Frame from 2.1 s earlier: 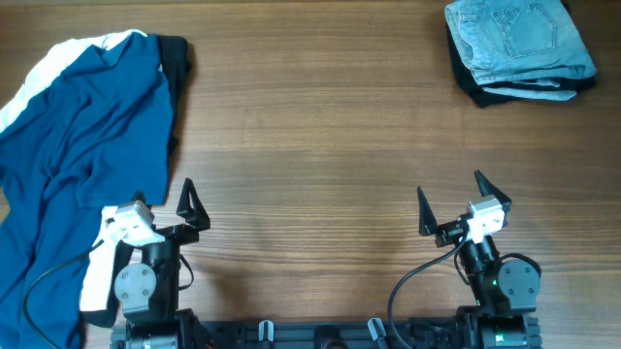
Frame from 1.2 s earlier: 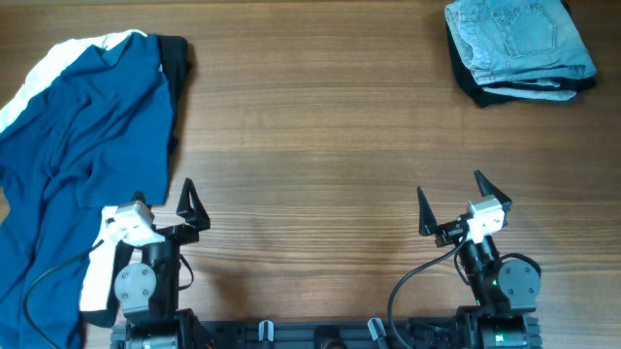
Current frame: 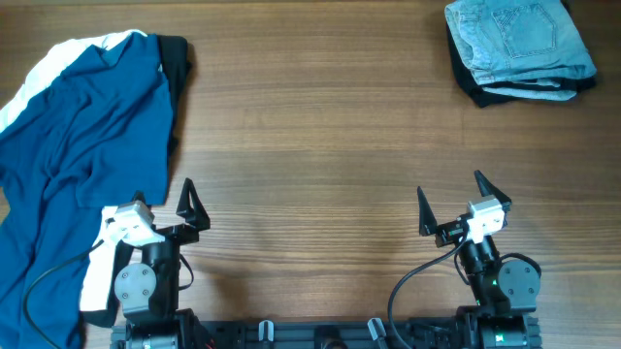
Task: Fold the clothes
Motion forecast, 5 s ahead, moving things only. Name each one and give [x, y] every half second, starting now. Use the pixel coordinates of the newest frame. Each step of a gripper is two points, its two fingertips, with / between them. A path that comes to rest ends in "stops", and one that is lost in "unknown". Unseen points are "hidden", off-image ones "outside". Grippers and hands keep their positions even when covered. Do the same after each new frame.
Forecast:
blue shirt: [74, 173] [74, 173] [74, 173] [74, 173] [74, 173] [74, 173] [74, 172] [74, 172] [76, 170] [111, 173] [189, 185]
white garment: [74, 157] [74, 157] [74, 157] [74, 157] [74, 157] [74, 157] [74, 157] [74, 157] [75, 157] [104, 156] [172, 153]
black garment: [126, 174] [126, 174] [126, 174] [126, 174] [126, 174] [126, 174] [126, 174] [126, 174] [129, 174] [159, 174] [219, 175]
robot's left gripper: [141, 191]/[187, 181] [141, 191]/[187, 181] [148, 180]/[194, 173] [146, 115]/[190, 97] [138, 138]/[178, 130] [151, 162]/[165, 161] [162, 160]/[173, 160] [142, 163]/[145, 163] [160, 139]/[160, 139] [254, 114]/[254, 114] [381, 163]/[384, 164]
robot's right gripper: [421, 188]/[472, 172] [421, 188]/[472, 172] [430, 162]/[488, 143] [383, 52]/[419, 31] [375, 68]/[404, 59] [375, 73]/[400, 68] [375, 73]/[400, 68] [376, 73]/[402, 67] [376, 72]/[402, 66] [379, 70]/[404, 67] [422, 61]/[444, 64]

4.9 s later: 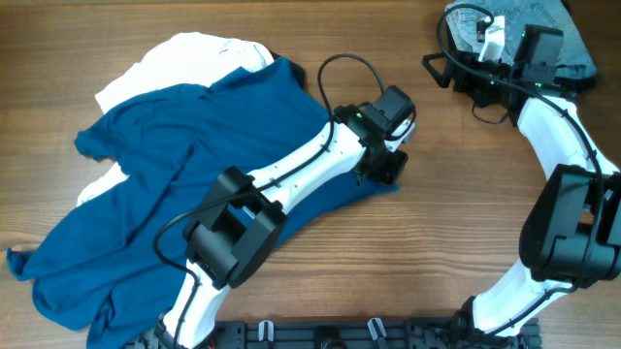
blue shirt: [188, 185] [191, 185] [194, 185] [178, 181] [146, 177] [144, 177] [165, 164] [187, 151] [211, 142] [237, 137] [260, 128]
white garment: [173, 153] [168, 154] [164, 155] [132, 160] [93, 172] [89, 174] stops
black garment: [221, 175] [214, 175] [207, 175] [175, 176] [135, 181] stops
robot's left gripper: [389, 173]/[389, 173] [213, 45]/[250, 42] [196, 72]/[228, 72] [104, 86]/[143, 80] [2, 71]/[55, 54] [95, 76]/[132, 68] [123, 67]/[123, 66] outside outside outside outside
robot's right gripper: [424, 60]/[446, 64] [396, 66]/[417, 66] [359, 86]/[381, 83] [362, 88]/[386, 85] [363, 88]/[387, 85] [364, 88]/[386, 86] [364, 88]/[387, 85] [385, 63]/[406, 63] [386, 71]/[404, 69] [360, 70]/[377, 60] [319, 63]/[324, 51]

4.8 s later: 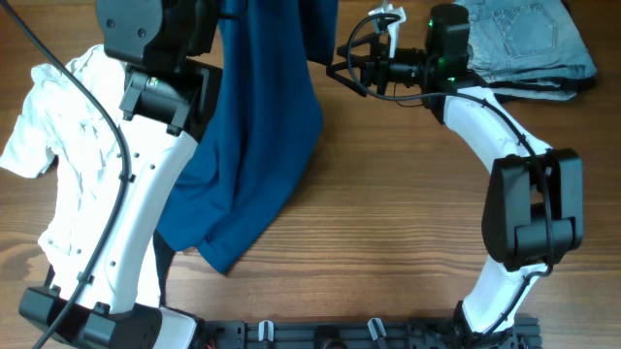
blue shirt: [252, 134] [271, 119] [241, 152] [241, 152] [241, 146] [241, 140] [263, 123] [304, 117] [316, 134] [308, 145] [305, 147]
robot's left gripper: outside outside outside outside outside outside outside outside outside/[407, 17] [205, 66]/[250, 54] [213, 78]/[257, 66]
robot's right gripper: [328, 70]/[337, 53] [388, 21]/[388, 21] [426, 28]/[426, 28] [353, 64]/[370, 57] [280, 100]/[297, 83] [279, 44]/[301, 22] [376, 30]/[376, 30] [463, 38]/[463, 38] [521, 59]/[521, 59] [382, 14]/[415, 5] [376, 57]/[402, 52]

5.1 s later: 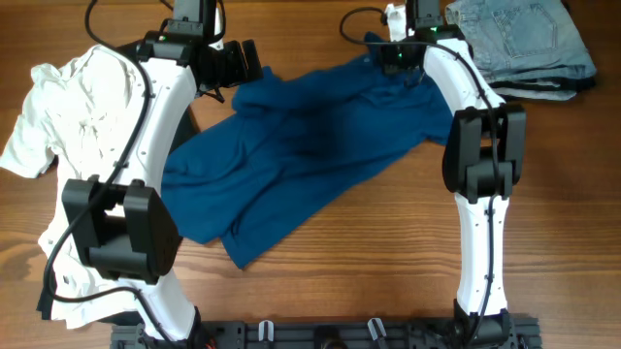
blue shirt: [305, 147] [331, 151] [330, 153] [331, 153] [324, 142] [322, 140] [322, 140] [322, 139] [322, 140] [314, 111] [318, 101]
robot's left gripper: [214, 79]/[257, 66] [215, 77]/[258, 65] [175, 142]/[220, 127] [212, 144]/[212, 144] [190, 51]/[190, 51] [189, 63]/[189, 63] [187, 65]/[187, 65] [186, 60]/[186, 60] [186, 60]/[186, 60] [160, 33]/[160, 33] [165, 16]/[165, 16]
robot's right gripper: [383, 61]/[390, 59] [487, 52]/[496, 55] [383, 51]/[426, 44] [367, 53]/[407, 46] [334, 50]/[368, 42] [312, 80]/[343, 72] [341, 64]/[341, 64] [324, 44]/[355, 39] [335, 66]/[340, 65] outside outside

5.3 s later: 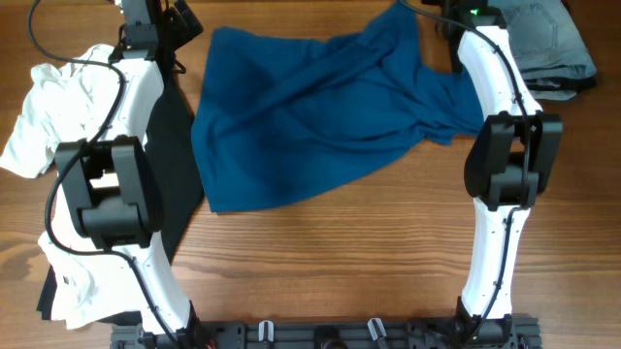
blue shirt: [332, 112] [332, 112] [332, 112] [332, 112] [332, 111] [324, 126] [322, 132] [325, 129] [325, 129] [325, 129] [319, 122]
robot's left gripper: [150, 36]/[187, 13] [171, 144]/[218, 119] [213, 212]/[244, 195] [222, 221]/[243, 210] [225, 197]/[231, 193] [219, 216]/[219, 216] [221, 171]/[221, 171] [174, 172]/[208, 154] [209, 162]/[234, 163] [221, 170]/[225, 170] [172, 107]/[172, 107]
robot's right gripper: outside [449, 25]/[502, 39] [443, 59]/[489, 79] [439, 53]/[484, 73] [438, 46]/[482, 66] [437, 45]/[481, 65] [424, 44]/[468, 62] [423, 46]/[468, 63] [412, 48]/[458, 63] [412, 48]/[458, 63] [449, 79]/[496, 97]

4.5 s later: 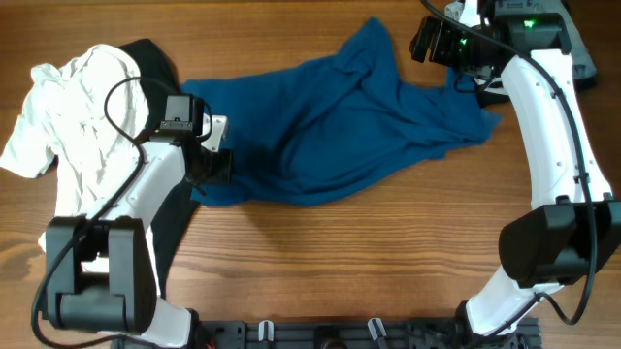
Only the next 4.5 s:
blue shirt: [325, 129] [319, 122] [313, 115] [313, 115] [311, 116] [308, 116] [303, 116] [310, 111] stops
robot's left gripper: [221, 170]/[225, 170] [172, 107]/[172, 107] [132, 102]/[132, 102] [136, 106]/[136, 106] [136, 109]/[137, 109] [137, 113]/[137, 113] [139, 119]/[139, 118] [139, 119]/[139, 119] [143, 119]/[143, 119] [146, 122]/[146, 122]
robot's right gripper: [412, 48]/[458, 63] [449, 79]/[496, 97] [431, 146]/[462, 158] [428, 159]/[428, 159] [461, 91]/[461, 91] [438, 135]/[475, 146] [416, 151]/[437, 157] [427, 47]/[428, 47] [409, 117]/[452, 130] [415, 176]/[430, 182]

